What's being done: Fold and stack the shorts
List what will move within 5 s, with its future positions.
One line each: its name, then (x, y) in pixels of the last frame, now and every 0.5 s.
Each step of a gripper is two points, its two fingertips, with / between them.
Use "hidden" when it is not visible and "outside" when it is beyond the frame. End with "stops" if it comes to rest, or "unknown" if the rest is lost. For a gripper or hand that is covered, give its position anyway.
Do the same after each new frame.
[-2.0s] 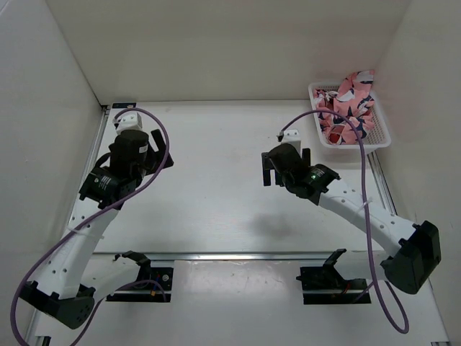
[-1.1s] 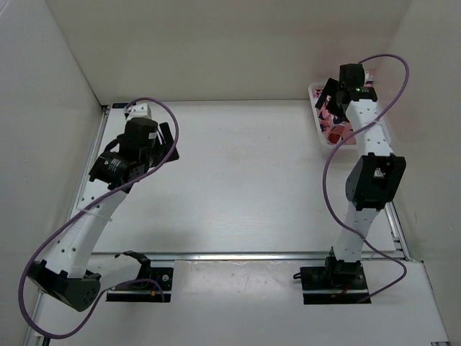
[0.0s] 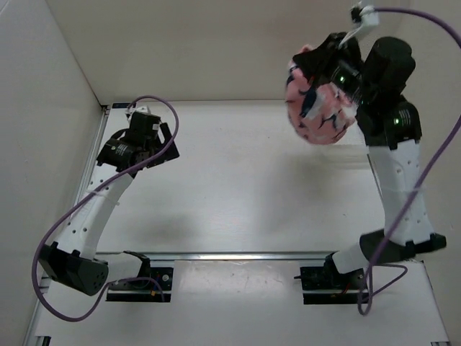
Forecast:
pink shark-print shorts: (319, 99) (236, 221) (235, 223) (236, 212) (238, 106) (221, 161) (228, 172) (226, 171) (208, 170) (201, 169) (201, 168)
robot's left gripper: (148, 161)/(173, 153) (136, 164)/(160, 153) (191, 202)/(214, 199) (217, 171)/(217, 171) (183, 93)/(196, 89) (162, 139)/(183, 129) (194, 215)/(214, 212) (214, 213)/(214, 213) (166, 148)/(169, 147) (170, 193)/(185, 187) (172, 214)/(194, 204)
robot's right gripper: (295, 56)/(295, 56) (241, 192)/(258, 187) (255, 204)/(275, 203) (253, 187)/(253, 187) (273, 107)/(273, 107) (229, 225)/(246, 214) (282, 181)/(296, 184) (282, 206)/(294, 209) (208, 219)/(225, 214) (268, 165)/(268, 165) (267, 155)/(281, 158)

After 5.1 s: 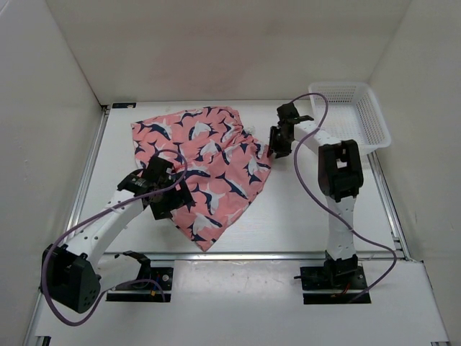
pink shark-print shorts: (201, 167) (215, 176) (224, 180) (229, 171) (230, 171) (230, 171) (231, 170) (231, 159) (221, 144) (210, 177) (216, 176)
robot's left gripper: (173, 215)/(194, 204) (171, 194)/(192, 187) (186, 208)/(190, 208) (190, 172)/(200, 170) (157, 211)/(178, 199) (169, 232)/(187, 218) (182, 216)/(182, 216) (181, 187)/(181, 187) (127, 105)/(127, 105) (92, 120)/(92, 120) (162, 77)/(162, 77)
robot's right gripper: (269, 156)/(274, 157) (289, 180)/(289, 180) (291, 201)/(291, 201) (293, 200)/(293, 200) (286, 191)/(302, 203) (291, 189)/(308, 202) (287, 199)/(298, 207) (290, 186)/(290, 186) (315, 116)/(315, 116) (335, 136)/(335, 136) (303, 127)/(303, 127)

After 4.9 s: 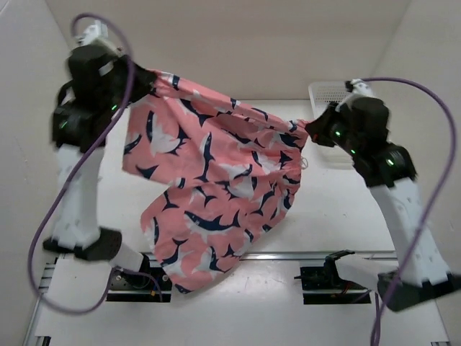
pink shark-print shorts: (212, 177) (231, 171) (236, 179) (241, 188) (244, 193) (243, 194) (243, 192) (240, 188) stops
robot's left gripper: (154, 74)/(154, 74) (180, 106)/(180, 106) (179, 120)/(179, 120) (194, 186)/(194, 186) (195, 209)/(196, 209) (180, 231)/(201, 221) (187, 222)/(201, 216) (170, 207)/(189, 197) (194, 160)/(194, 160) (186, 167)/(186, 167) (183, 150)/(185, 150)
robot's right gripper: (308, 126)/(308, 126) (290, 131)/(290, 131) (292, 133)/(292, 133) (306, 175)/(306, 175) (313, 189)/(313, 189) (302, 184)/(322, 194) (307, 188)/(314, 193) (306, 188)/(325, 201) (296, 167)/(296, 167) (290, 166)/(303, 171) (309, 186)/(326, 196)

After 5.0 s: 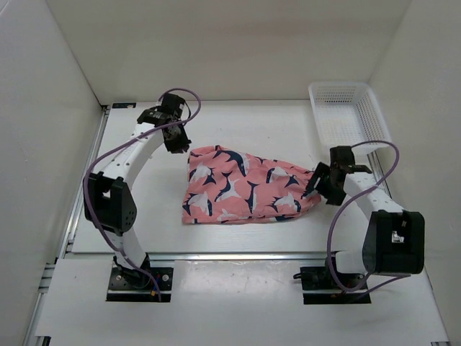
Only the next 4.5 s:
pink shark-print shorts: (243, 187) (243, 187) (244, 186) (230, 184) (219, 187) stops
robot's left gripper: (183, 152)/(185, 151) (188, 168)/(188, 168) (181, 190)/(181, 190) (186, 191)/(186, 191) (187, 190)/(187, 190) (175, 186)/(183, 181) (176, 155)/(176, 155) (204, 170)/(204, 170) (198, 140)/(206, 138) (153, 147)/(179, 140)
robot's right gripper: (308, 191)/(326, 201) (308, 195)/(314, 198) (311, 187)/(311, 187) (269, 161)/(269, 161) (211, 178)/(211, 178) (194, 184)/(212, 175) (229, 173)/(229, 173) (240, 197)/(240, 197) (252, 157)/(277, 157) (303, 166)/(331, 172)

